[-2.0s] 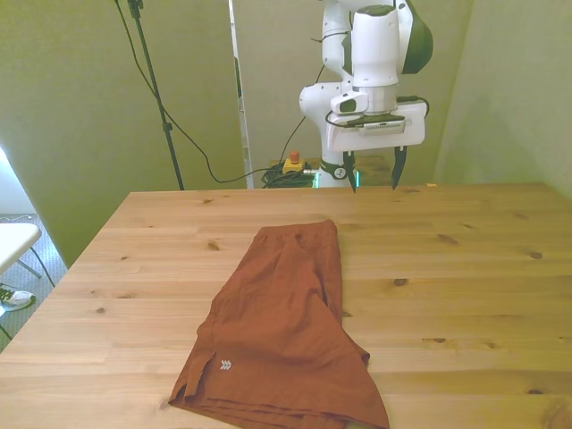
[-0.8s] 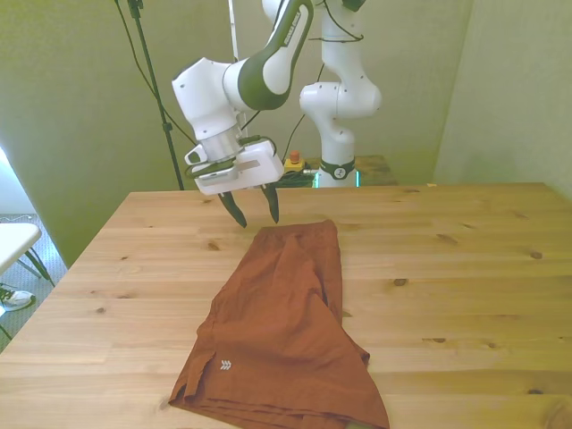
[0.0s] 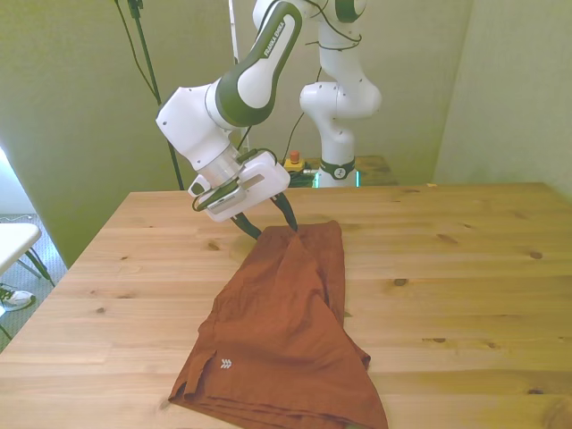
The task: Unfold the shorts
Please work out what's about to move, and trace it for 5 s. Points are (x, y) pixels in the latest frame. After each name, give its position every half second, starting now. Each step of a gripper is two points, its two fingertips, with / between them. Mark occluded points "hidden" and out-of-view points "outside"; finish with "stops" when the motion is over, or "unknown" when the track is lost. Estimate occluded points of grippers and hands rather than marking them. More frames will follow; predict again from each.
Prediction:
rust-orange shorts: (284, 341) (284, 341) (286, 341) (285, 341) (280, 338) (272, 333) (271, 330) (277, 328) (283, 325) (289, 322) (289, 322)
gripper: (265, 239)/(293, 228) (263, 238)/(290, 227) (267, 236)/(284, 229) (270, 233)/(276, 230) (262, 224)/(262, 224) (240, 210)/(240, 210) (273, 202)/(273, 202) (338, 191)/(338, 191) (368, 193)/(374, 189) (330, 224)/(353, 216) (214, 277)/(255, 284)

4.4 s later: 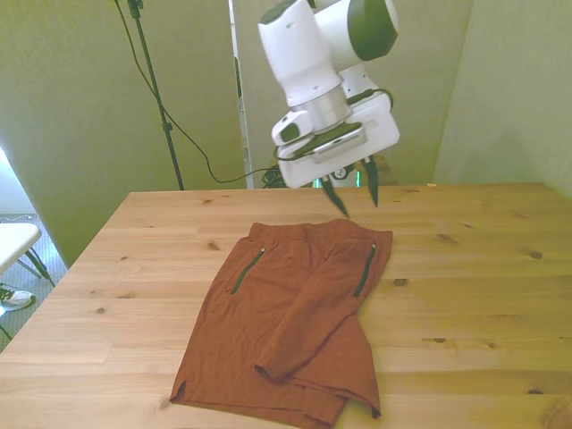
rust-orange shorts: (289, 322) (289, 322) (289, 322) (289, 322) (289, 322) (289, 322) (290, 322) (303, 325) (325, 331) (335, 335) (336, 335)
gripper: (355, 210)/(375, 201) (215, 274)/(255, 278) (237, 315)/(280, 325) (250, 348)/(294, 360) (260, 357)/(288, 364) (271, 359)/(280, 362) (293, 356)/(293, 356) (392, 353)/(392, 353) (483, 362)/(483, 362) (517, 355)/(528, 354) (409, 318)/(453, 321)

